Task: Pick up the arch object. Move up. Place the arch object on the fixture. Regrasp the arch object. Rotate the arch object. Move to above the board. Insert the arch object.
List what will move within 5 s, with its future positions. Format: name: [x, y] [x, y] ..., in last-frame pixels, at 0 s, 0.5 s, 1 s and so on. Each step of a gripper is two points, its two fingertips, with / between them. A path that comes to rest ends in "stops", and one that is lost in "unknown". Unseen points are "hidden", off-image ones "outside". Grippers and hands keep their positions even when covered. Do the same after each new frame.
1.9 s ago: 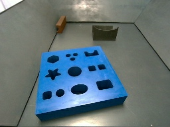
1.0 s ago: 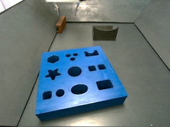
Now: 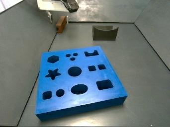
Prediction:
brown arch block: [61, 24] [61, 24] [63, 25] [63, 24] [64, 23] [64, 20] [64, 15] [64, 9] [64, 5] [66, 3] [71, 5]
gripper: [67, 23]/[53, 23] [69, 25]/[55, 24] [66, 26]/[60, 25] [67, 25]/[60, 25] [68, 24]/[61, 24] [68, 21]/[61, 21] [67, 15]/[61, 15] [67, 9]/[60, 8] outside [69, 1]/[62, 1] [75, 3]/[68, 4]

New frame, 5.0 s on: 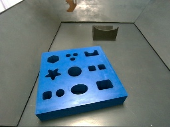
brown arch block: [71, 5] [78, 6] [85, 7] [91, 7] [98, 9] [103, 11] [107, 13] [106, 18] [106, 21] [106, 23] [106, 23]
gripper: [75, 3]/[68, 4] [82, 5]/[74, 6] [90, 5]/[82, 6] [96, 5]/[88, 6] [103, 5]/[94, 5] [109, 5]/[100, 5] [113, 8]/[104, 7] [111, 19]/[103, 19] [111, 23]/[103, 23] [116, 24]/[98, 23] [119, 11]/[100, 10]

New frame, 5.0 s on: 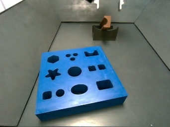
gripper: [119, 11]/[100, 10] outside outside outside outside outside outside outside outside [119, 11]/[101, 11] [117, 23]/[100, 24]

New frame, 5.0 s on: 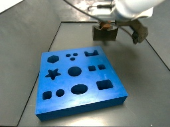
brown arch block: [106, 23] [101, 16] [95, 8] [86, 1] [78, 1] [76, 3] [76, 5] [75, 7] stops
gripper: [117, 23]/[100, 24] [109, 21]/[102, 21] [101, 6]/[94, 6] outside outside outside outside outside outside outside outside

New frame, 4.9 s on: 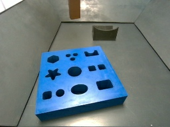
brown arch block: [74, 8] [75, 8] [74, 11] [74, 17] [75, 23] stops
gripper: outside outside outside [75, 11]/[75, 9] [76, 18]/[76, 15] [75, 18]/[76, 15] [76, 19]/[76, 12] [75, 5]/outside [77, 5]/[72, 0] [80, 5]/[69, 1] [82, 4]/[67, 1]

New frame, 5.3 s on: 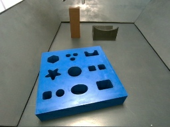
brown arch block: [75, 23] [75, 23] [75, 23] [76, 20] [77, 14] [78, 10] [78, 8] [79, 7] [81, 8] [87, 11] [93, 12]
gripper: [83, 4]/[66, 2] [84, 3]/[65, 2] [83, 9]/[65, 8] [80, 18]/[70, 18] [81, 10]/[73, 11] outside outside outside outside outside outside

